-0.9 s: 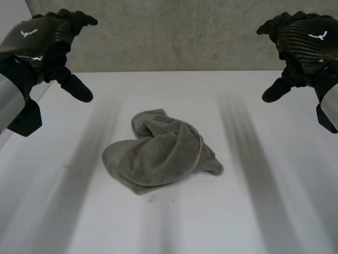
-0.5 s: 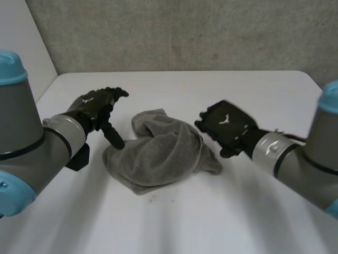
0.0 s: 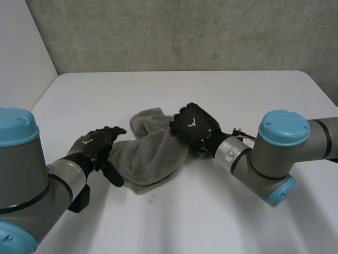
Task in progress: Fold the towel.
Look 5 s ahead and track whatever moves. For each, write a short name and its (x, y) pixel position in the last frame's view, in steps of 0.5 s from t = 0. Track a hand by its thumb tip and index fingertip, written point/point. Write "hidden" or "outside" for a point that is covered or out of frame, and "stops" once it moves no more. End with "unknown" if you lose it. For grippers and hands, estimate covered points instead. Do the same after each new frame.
gray towel: (159, 150) (169, 139) (172, 122) (172, 70) (184, 140) (188, 173) (182, 149) (175, 125) (171, 147) (167, 147) (167, 147)
left hand: (120, 183)/(125, 132) (135, 183)/(137, 141) (125, 127)/(130, 108) (88, 48)/(89, 26) (93, 118)/(101, 98) (97, 152)/(107, 133) (97, 133)/(106, 114) (98, 114)/(105, 95) (109, 171)/(121, 142) (85, 181)/(100, 134) (87, 202)/(94, 169)
right hand: (192, 146)/(173, 130) (193, 111)/(183, 94) (202, 102)/(193, 85) (219, 68)/(210, 46) (232, 129)/(216, 101) (239, 162)/(221, 131) (240, 152)/(225, 126) (240, 141)/(228, 122) (233, 183)/(221, 169) (238, 177)/(229, 165) (237, 179)/(229, 166)

